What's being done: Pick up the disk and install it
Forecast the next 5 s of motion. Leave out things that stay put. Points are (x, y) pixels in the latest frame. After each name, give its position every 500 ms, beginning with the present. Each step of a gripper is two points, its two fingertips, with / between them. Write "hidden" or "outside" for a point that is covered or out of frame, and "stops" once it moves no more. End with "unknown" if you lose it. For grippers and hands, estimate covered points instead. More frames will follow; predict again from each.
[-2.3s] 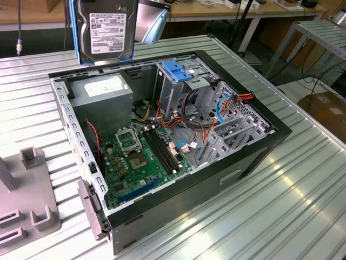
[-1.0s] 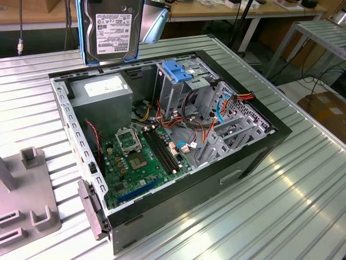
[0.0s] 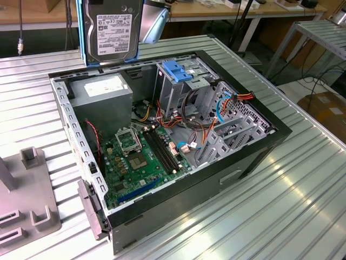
hard disk in blue caddy: (111, 27) (116, 29) (121, 32) (126, 34) (132, 35) (133, 36) (133, 36) (133, 36) (134, 37) stops
gripper: outside/(98, 5) (95, 1)/(101, 9) (100, 4)/(106, 13) (109, 8)/(116, 17) (114, 9)/(121, 18) (115, 9)/(122, 18) (115, 9)/(122, 18) (115, 10)/(122, 18) stops

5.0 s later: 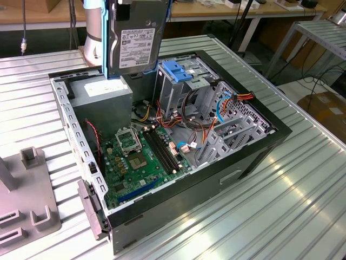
hard disk in blue caddy: (135, 38) (136, 39) (136, 40) (137, 41) (137, 42) (138, 42) (138, 42) (138, 43) (139, 43) (139, 43) (142, 46)
gripper: (117, 12)/(124, 20) (118, 12)/(125, 21) (118, 13)/(125, 22) (119, 14)/(126, 23) (119, 14)/(126, 23) (120, 15)/(127, 24) (120, 15)/(127, 24) (120, 15)/(128, 24) (120, 15)/(128, 24) (121, 16)/(129, 25) (124, 19)/(132, 29)

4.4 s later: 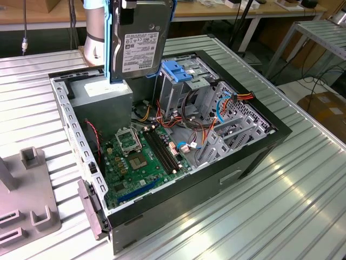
hard disk in blue caddy: (139, 43) (142, 45) (144, 47) (147, 50) (151, 52) (157, 53) (163, 53) (169, 52) (173, 51) (177, 51) (180, 50)
gripper: (121, 16)/(128, 25) (124, 19)/(131, 28) (126, 22)/(134, 31) (129, 25)/(137, 35) (133, 29)/(141, 39) (140, 29)/(149, 40) (149, 29)/(157, 39) (158, 28)/(167, 37) (166, 27)/(175, 37) stops

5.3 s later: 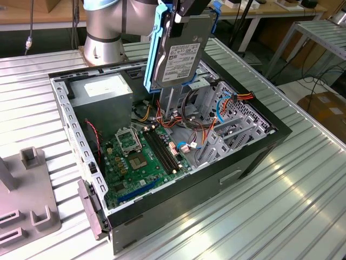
hard disk in blue caddy: (180, 50) (181, 52) (183, 54) (187, 55) (193, 56) (196, 57) (200, 62) (204, 66) (209, 70) (214, 74) (218, 78)
gripper: (167, 27)/(176, 36) (168, 28)/(177, 38) (171, 31)/(180, 40) (176, 32)/(185, 42) (182, 33)/(191, 42) (185, 35)/(195, 45) (190, 40)/(199, 50) (194, 44)/(204, 54) (198, 48)/(208, 58) (201, 51)/(211, 62) (209, 58)/(220, 69)

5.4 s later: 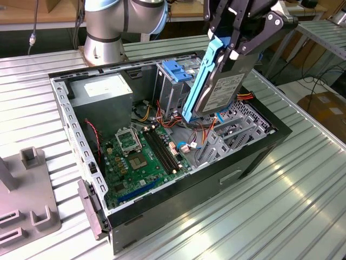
hard disk in blue caddy: (222, 81) (224, 81) (226, 81) (228, 81) (231, 83) (236, 86) (240, 89) (243, 91) stops
gripper: (215, 58)/(227, 69) (222, 58)/(233, 69) (224, 58)/(235, 69) (224, 58)/(235, 69) (226, 60)/(237, 71) (234, 63)/(245, 74) (239, 69)/(250, 79) stops

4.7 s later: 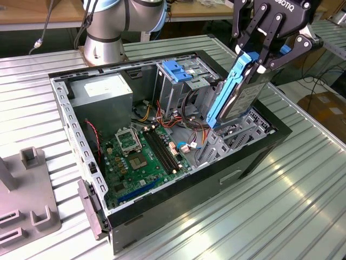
hard disk in blue caddy: (243, 91) (244, 91) (245, 93) (247, 97) (249, 101) (248, 102) (247, 103) (246, 104) (245, 106) stops
gripper: (240, 69)/(251, 80) (240, 69)/(251, 80) (245, 73)/(256, 82) (247, 78)/(257, 88) (248, 81)/(258, 91) (247, 83)/(257, 92) (246, 84)/(256, 94) (246, 86)/(256, 95) (245, 88)/(254, 97) stops

